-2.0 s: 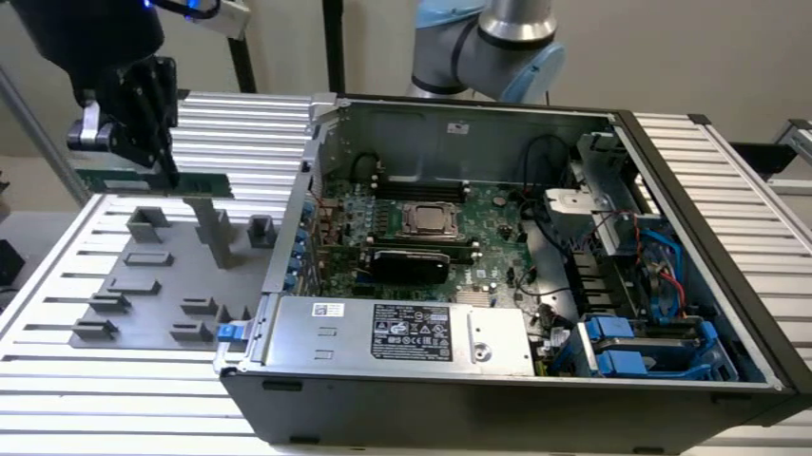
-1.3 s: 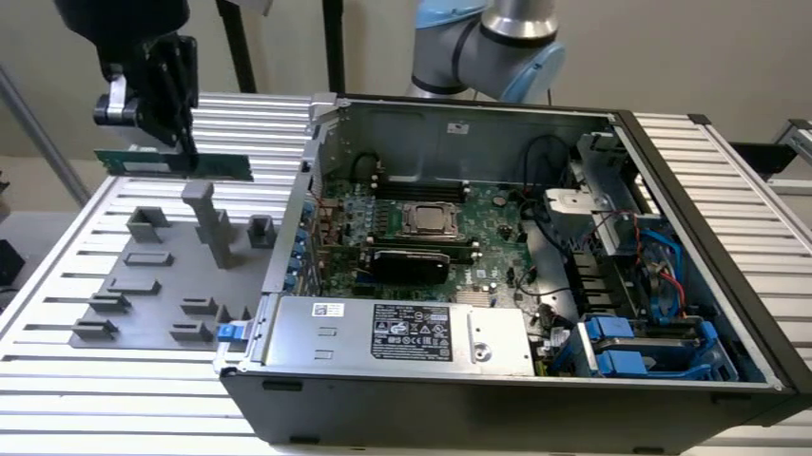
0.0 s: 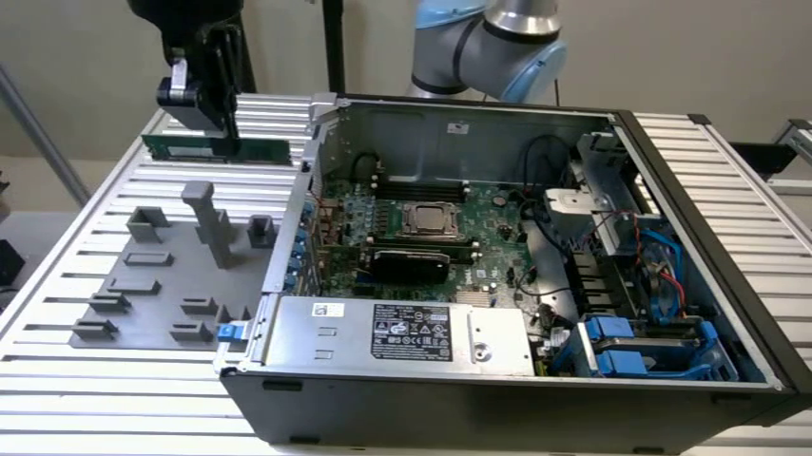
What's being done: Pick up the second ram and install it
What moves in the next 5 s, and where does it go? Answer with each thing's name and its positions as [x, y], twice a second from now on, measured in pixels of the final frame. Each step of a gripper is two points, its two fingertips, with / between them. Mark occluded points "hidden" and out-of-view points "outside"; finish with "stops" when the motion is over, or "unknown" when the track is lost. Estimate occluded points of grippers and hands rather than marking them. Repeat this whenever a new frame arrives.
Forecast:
green RAM stick: [217, 149] [236, 146] [257, 144] [282, 142] [307, 141] [331, 141] [355, 140] [377, 140] [398, 140] [409, 142] [417, 145]
gripper: [232, 154]/[232, 154] [250, 150]/[250, 150] [272, 148]/[272, 148] [297, 147]/[297, 147] [320, 147]/[320, 147] [344, 146]/[344, 146] [367, 145]/[367, 145] [390, 145]/[390, 145] [408, 146]/[408, 146] [420, 144]/[420, 144] [429, 144]/[429, 144]

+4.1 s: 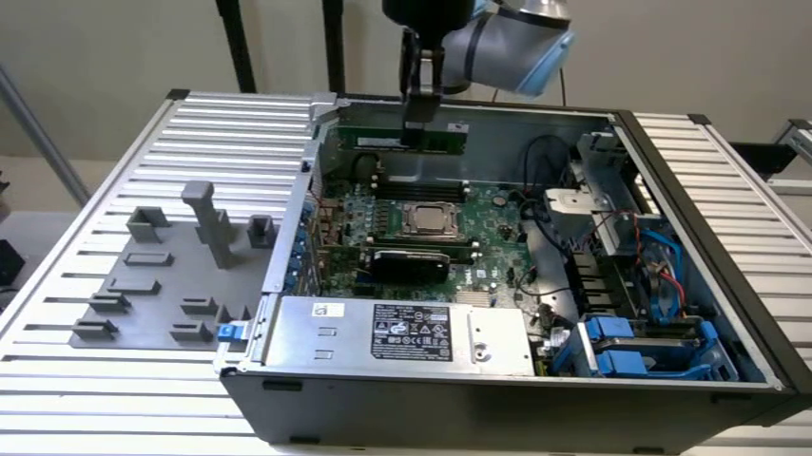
green RAM stick: [402, 141] [410, 143] [419, 145] [427, 147] [435, 149] [435, 152] [435, 153] [435, 153] [435, 155] [435, 158] [434, 163]
gripper: [411, 145]/[411, 145] [422, 144]/[422, 144] [430, 145]/[430, 145] [438, 150]/[438, 150] [442, 155]/[442, 155] [441, 158]/[441, 158] [441, 159]/[441, 159] [441, 159]/[441, 159] [441, 159]/[441, 159] [441, 162]/[441, 162] [439, 168]/[439, 168]

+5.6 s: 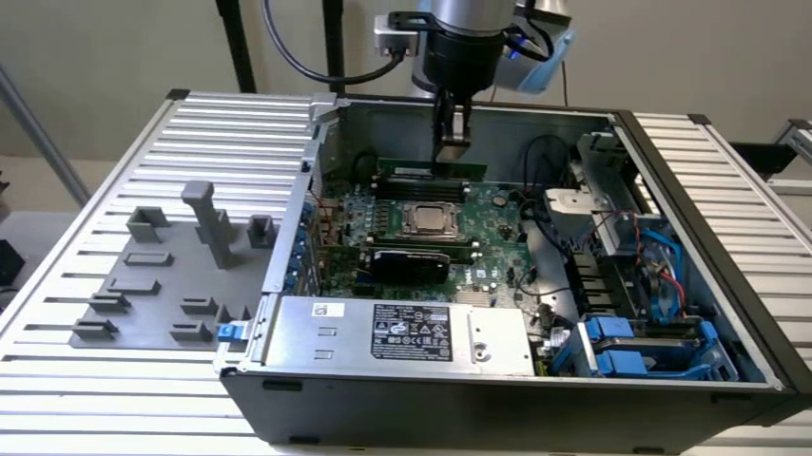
green RAM stick: [433, 170] [431, 177] [430, 184] [429, 192] [428, 200] [428, 206] [428, 212] [426, 217] [425, 223] [424, 228] [424, 232]
gripper: [438, 175]/[438, 175] [437, 182]/[437, 182] [436, 190]/[436, 190] [436, 198]/[436, 198] [435, 205]/[435, 205] [434, 212]/[434, 212] [434, 217]/[434, 217] [433, 222]/[433, 222] [430, 227]/[430, 227] [429, 232]/[429, 232] [429, 236]/[429, 236]

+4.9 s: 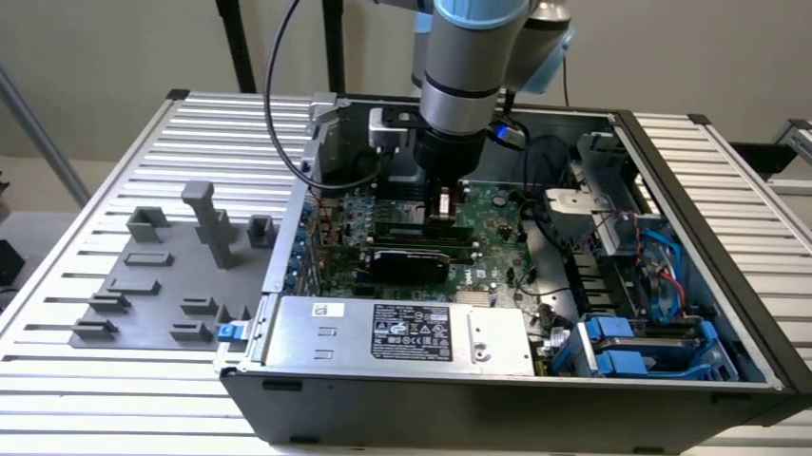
gripper: [429, 236]/[429, 236] [429, 236]/[429, 236] [429, 237]/[429, 237] [430, 237]/[430, 237] [430, 238]/[430, 238] [430, 239]/[430, 239] [429, 240]/[429, 240] [429, 240]/[429, 240] [429, 241]/[429, 241] [429, 223]/[431, 254] [428, 213]/[433, 260]

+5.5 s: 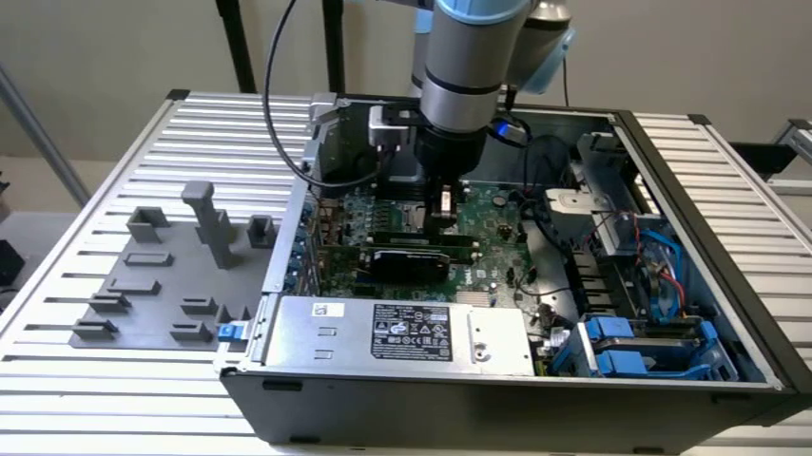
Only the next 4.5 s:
gripper: [429, 205]/[433, 252] [429, 232]/[429, 232] [429, 232]/[429, 232] [429, 232]/[429, 232] [428, 232]/[428, 232] [427, 232]/[427, 232] [427, 234]/[427, 234] [426, 237]/[426, 237] [426, 239]/[426, 239] [427, 231]/[427, 231]

